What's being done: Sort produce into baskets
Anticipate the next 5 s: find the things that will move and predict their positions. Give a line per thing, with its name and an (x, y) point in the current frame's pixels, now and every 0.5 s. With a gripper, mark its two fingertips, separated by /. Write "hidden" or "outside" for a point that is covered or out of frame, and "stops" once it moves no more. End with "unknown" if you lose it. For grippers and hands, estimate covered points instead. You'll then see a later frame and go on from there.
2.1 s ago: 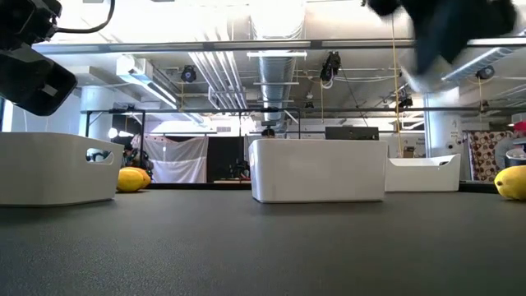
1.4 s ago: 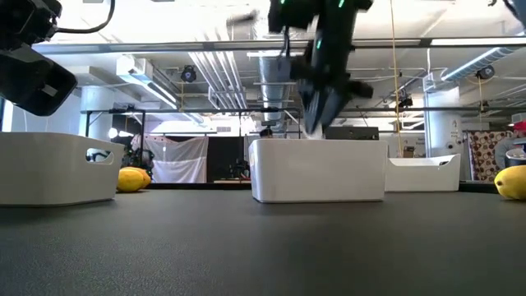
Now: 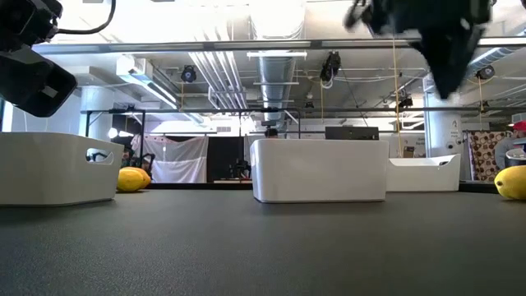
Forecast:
white rectangular basket: (320, 170) (320, 170) (320, 170) (320, 170) (319, 170) (318, 170) (310, 170) stops
right gripper: (443, 99)/(449, 95) (524, 169)/(524, 161) (524, 192)/(524, 183) (524, 195)/(524, 185) (513, 193)/(516, 185) (497, 189)/(503, 184) (409, 140)/(414, 137) (412, 125)/(416, 122) (504, 151)/(505, 145) (524, 147)/(524, 140) (499, 134)/(501, 128)

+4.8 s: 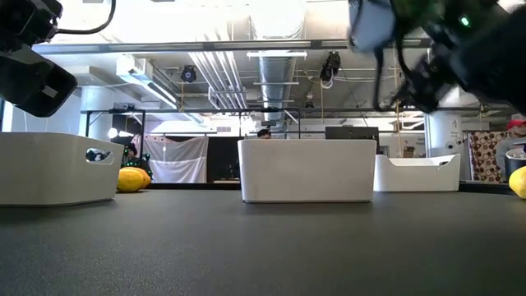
yellow lemon: (524, 183) (524, 183) (524, 183) (524, 183) (524, 183) (524, 183) (524, 183) (522, 182) (511, 182) (500, 181) (469, 175)
white rectangular basket: (307, 170) (307, 170) (307, 170) (307, 170) (307, 170) (306, 170) (304, 170) (302, 170) (298, 171) (294, 171) (282, 171)
right gripper: (524, 136)/(524, 129) (458, 131)/(464, 128) (459, 127)/(464, 124) (524, 144)/(524, 135) (524, 171)/(524, 160) (524, 179)/(524, 168) (523, 187)/(524, 176) (520, 193)/(524, 181) (513, 196)/(518, 182) (507, 198)/(512, 182) (473, 192)/(484, 177)

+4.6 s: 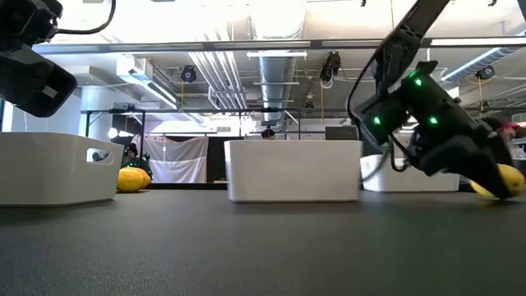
yellow lemon: (498, 181) (462, 173) (427, 166) (434, 170) (445, 164) (451, 156) (404, 135) (390, 143) hidden hidden hidden
white rectangular basket: (293, 171) (279, 171) (264, 171) stops
right gripper: (505, 199)/(511, 183) (464, 190)/(477, 175) (423, 182)/(442, 168) (434, 187)/(450, 172) (447, 180)/(459, 165) (453, 172)/(464, 156) (401, 150)/(416, 137) (384, 154)/(401, 148) (385, 125)/(388, 118) (387, 97)/(375, 89) outside

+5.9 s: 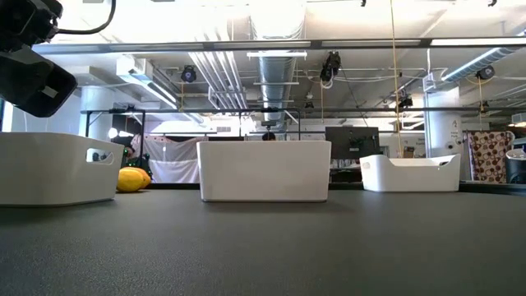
orange fruit: hidden hidden hidden (524, 84) (410, 88) (412, 148) hidden hidden hidden hidden hidden
right gripper: outside outside outside (524, 97)/(524, 86) (413, 108)/(407, 96) (394, 158)/(424, 152) (378, 113)/(393, 103) (362, 69)/(361, 53) (340, 50)/(335, 37) (317, 37)/(311, 29) outside

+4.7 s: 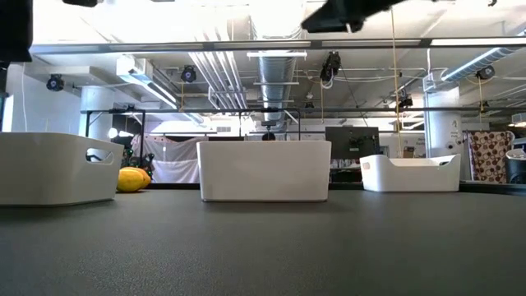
right gripper: (307, 32)/(301, 25) outside outside outside (281, 19)/(275, 15) (283, 62)/(279, 58) (283, 69)/(279, 67) (284, 67)/(279, 65) (283, 66)/(278, 63) (283, 66)/(278, 63) outside

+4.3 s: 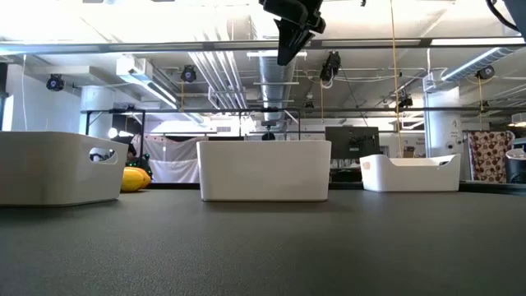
pale pinkish garlic bulb: hidden hidden (250, 69) (253, 106) (256, 142) hidden hidden hidden hidden hidden hidden
left gripper: outside outside (245, 77)/(262, 62) (249, 114)/(268, 102) (255, 146)/(272, 135) (225, 98)/(233, 75) outside outside outside outside outside
right gripper: (283, 66)/(278, 63) outside outside outside outside outside outside (302, 20)/(298, 16) (293, 20)/(289, 17) (283, 21)/(277, 18) (277, 24)/(272, 20)

